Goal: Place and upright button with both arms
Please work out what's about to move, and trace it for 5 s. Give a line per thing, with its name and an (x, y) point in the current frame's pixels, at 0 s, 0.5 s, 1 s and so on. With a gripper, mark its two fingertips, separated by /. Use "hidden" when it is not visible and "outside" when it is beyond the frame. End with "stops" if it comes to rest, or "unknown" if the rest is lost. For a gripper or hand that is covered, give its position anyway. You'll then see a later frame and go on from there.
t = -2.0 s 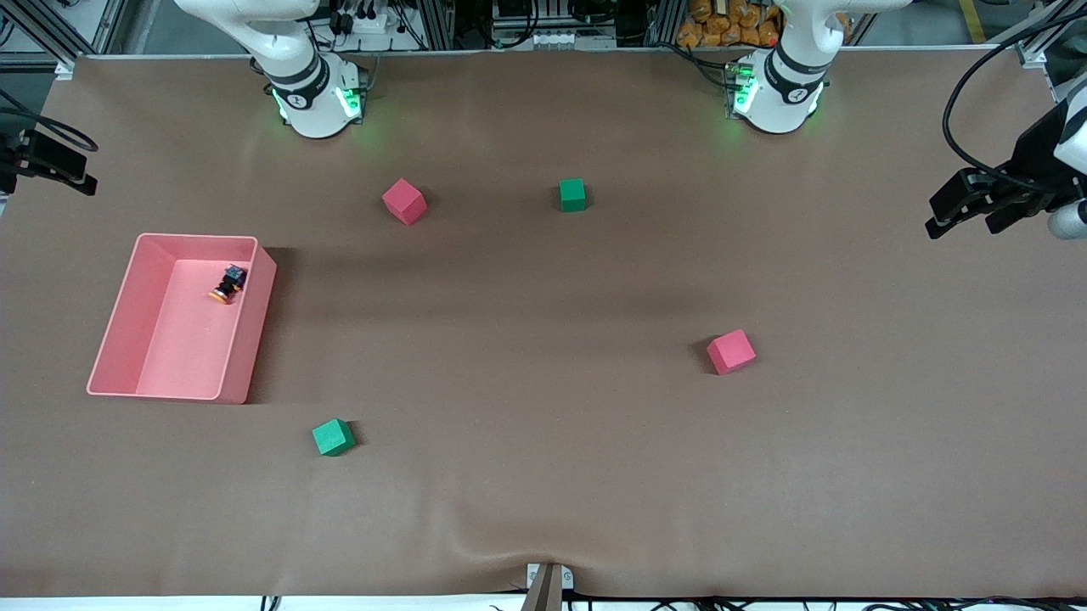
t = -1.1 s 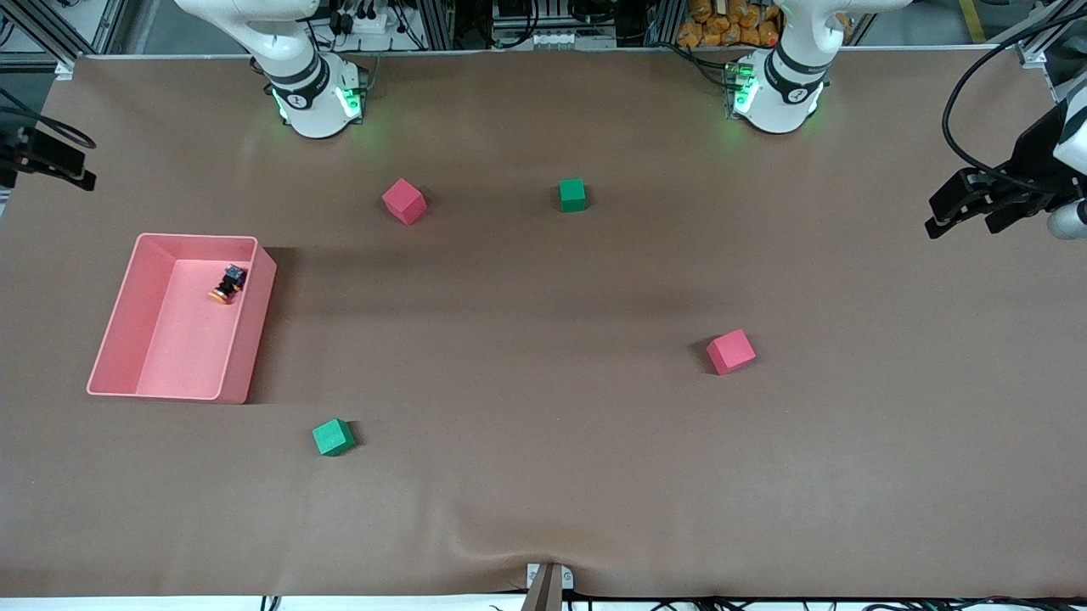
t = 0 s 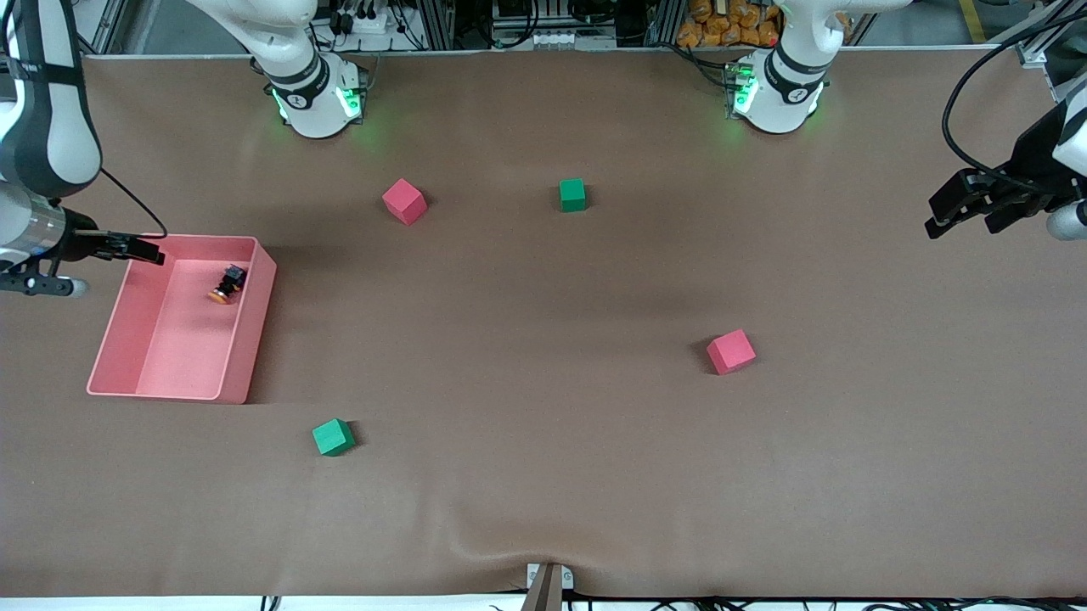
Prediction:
black button with orange cap: (228, 283) (228, 283) (228, 283) (228, 283) (228, 283) (228, 283) (228, 283) (228, 283) (227, 284) (223, 289) (212, 304)
robot's right gripper: (112, 254)/(160, 259) (135, 251)/(180, 253) (137, 255)/(182, 255) (154, 273)/(197, 274) (165, 273)/(207, 274) (176, 280)/(218, 279) (190, 286)/(232, 283) (202, 279)/(239, 282) (210, 274)/(247, 278) (226, 272)/(242, 274) (207, 287)/(224, 286)

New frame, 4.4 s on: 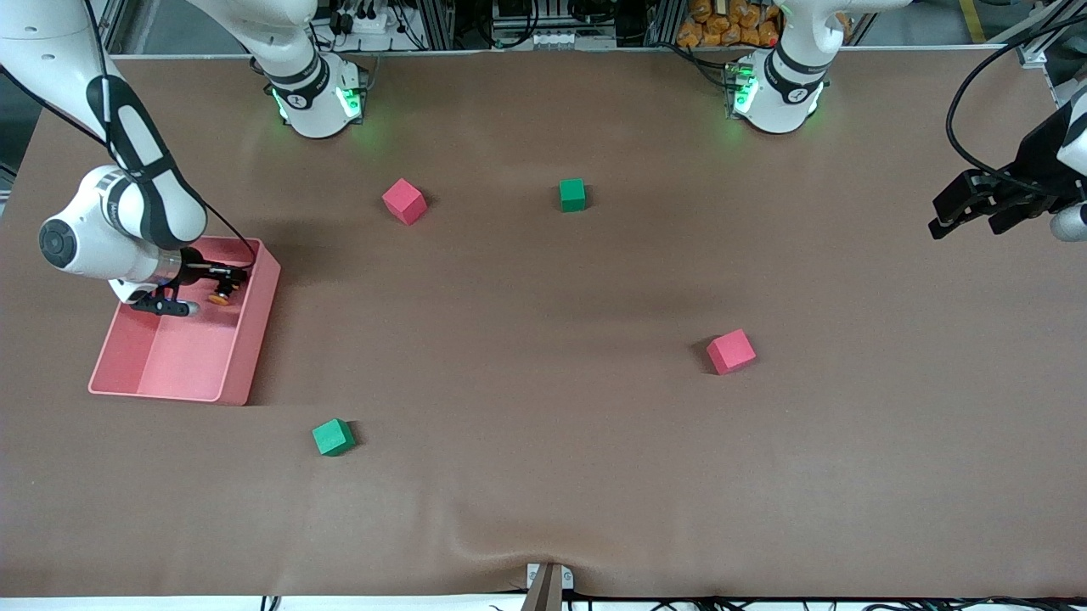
black button with orange cap: (226, 285) (215, 300) (203, 316) (231, 329) (316, 335) hidden hidden hidden hidden hidden hidden
robot's right gripper: (225, 273)/(242, 275) (216, 280)/(233, 280) (181, 306)/(199, 301) (221, 325)/(240, 314) (299, 328)/(319, 317) (405, 329)/(426, 322) (496, 331)/(516, 326) (517, 333)/(537, 329) (526, 330)/(545, 327) (523, 334)/(549, 330) (517, 340)/(561, 334)

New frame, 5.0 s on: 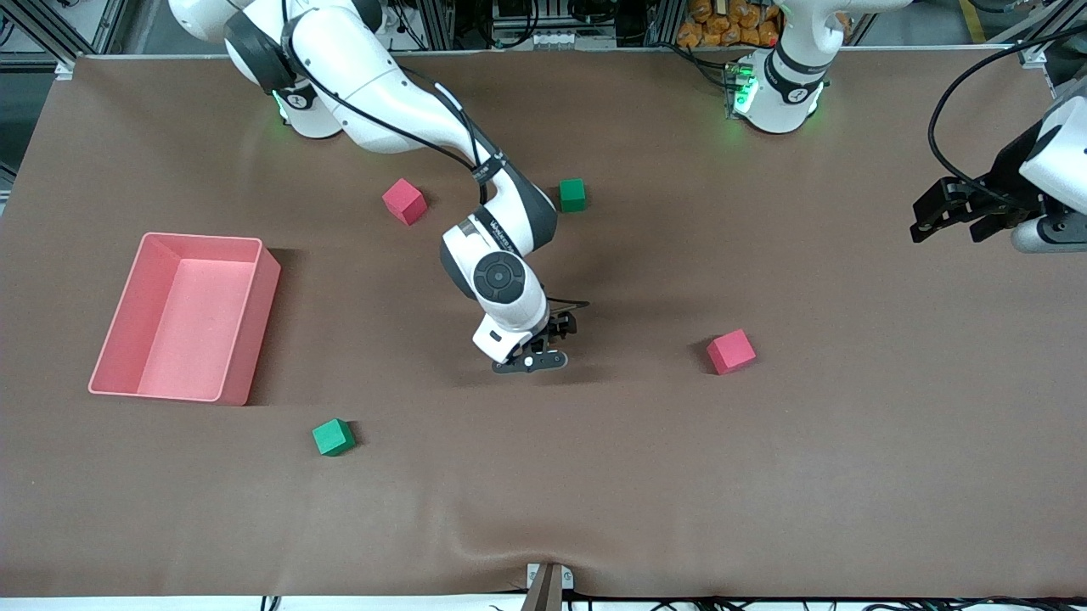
robot's left gripper: (915, 237)/(971, 235) (887, 239)/(942, 240) (833, 261)/(882, 264) (752, 279)/(799, 283) (673, 310)/(717, 313) (614, 324)/(654, 327) (577, 333)/(615, 336) (547, 337)/(583, 338) (530, 341)/(565, 340) (519, 344)/(553, 343) (516, 341)/(550, 340)
robot's right gripper: (517, 340)/(561, 334) (505, 336)/(553, 331) (427, 359)/(479, 362) (292, 407)/(343, 414) (240, 402)/(292, 407) (211, 363)/(263, 370) (180, 311)/(234, 317) (154, 283)/(211, 286) (78, 260)/(142, 257) (10, 225)/(82, 223) (11, 209)/(83, 206)

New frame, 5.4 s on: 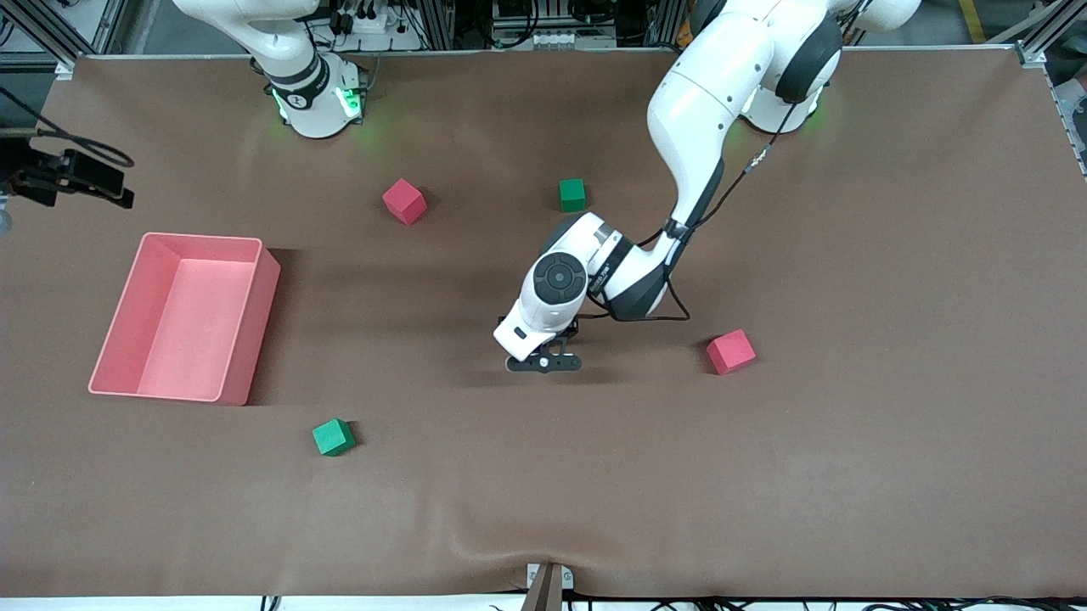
black button with orange cap: hidden hidden hidden hidden (508, 321) (510, 292) (518, 284) (522, 273) (525, 268) stops
robot's left gripper: (514, 337)/(548, 337) (521, 338)/(546, 337) (524, 339)/(543, 339) (526, 343)/(546, 341) (490, 314)/(510, 307) (497, 291)/(516, 281) (509, 287)/(527, 277) (511, 270)/(528, 261) (516, 276)/(533, 267) (520, 274)/(535, 267) (513, 275)/(539, 262)
robot's right gripper: (57, 199)/(128, 201) (43, 185)/(115, 188) (42, 193)/(114, 196) (36, 208)/(106, 211) (31, 212)/(102, 214) (43, 208)/(112, 210) (42, 208)/(111, 211) (46, 209)/(114, 212) (45, 204)/(115, 206) (38, 203)/(109, 205) (33, 197)/(104, 199)

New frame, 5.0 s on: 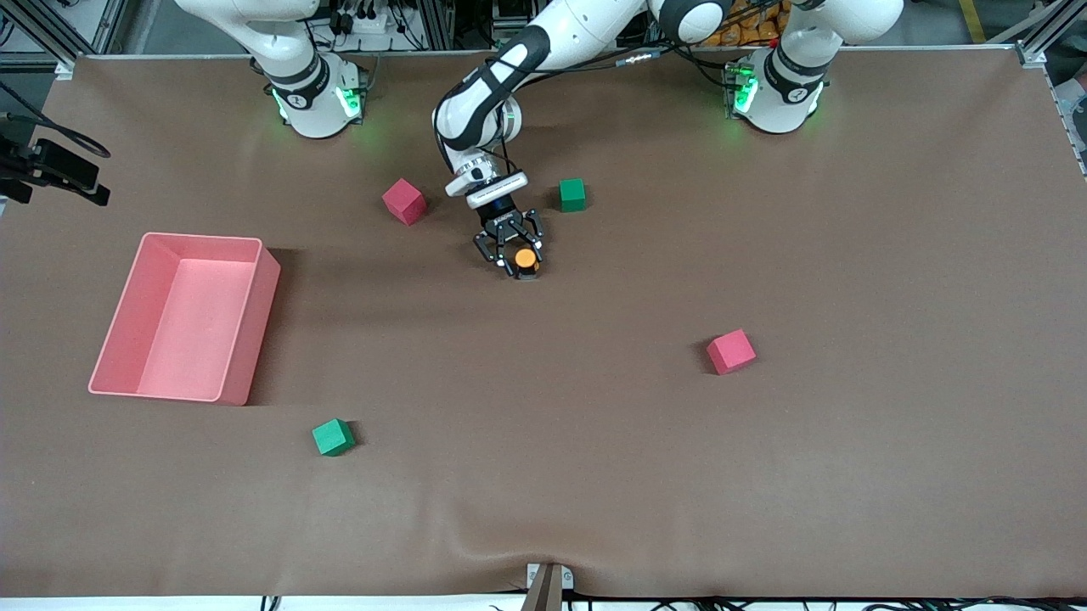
robot's left gripper: (513, 275)/(539, 262) (506, 270)/(534, 257) (503, 255)/(532, 240) (494, 239)/(523, 224) (504, 242)/(536, 224) (539, 247)/(578, 235) (594, 274)/(639, 261) (620, 281)/(667, 270) (621, 282)/(670, 270) (644, 293)/(708, 284) (697, 317)/(763, 302)
robot's right gripper: (33, 197)/(104, 199) (36, 200)/(107, 202) (45, 199)/(116, 199) (56, 198)/(128, 196) (54, 203)/(126, 202) (50, 211)/(123, 211) (54, 221)/(125, 220) stops

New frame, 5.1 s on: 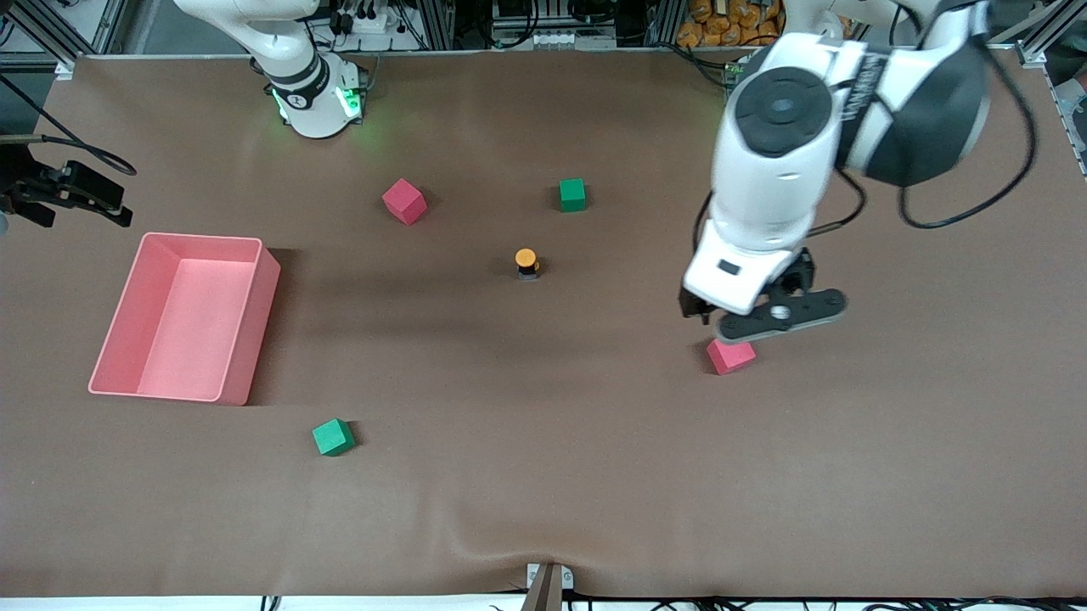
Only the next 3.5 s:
robot's left gripper: (705, 319)/(771, 303) (850, 302)/(919, 288) (971, 272)/(1045, 262) (981, 228)/(1055, 220) (922, 191)/(994, 188) (936, 199)/(1009, 196) (945, 198)/(1020, 197) (942, 201)/(1018, 203)

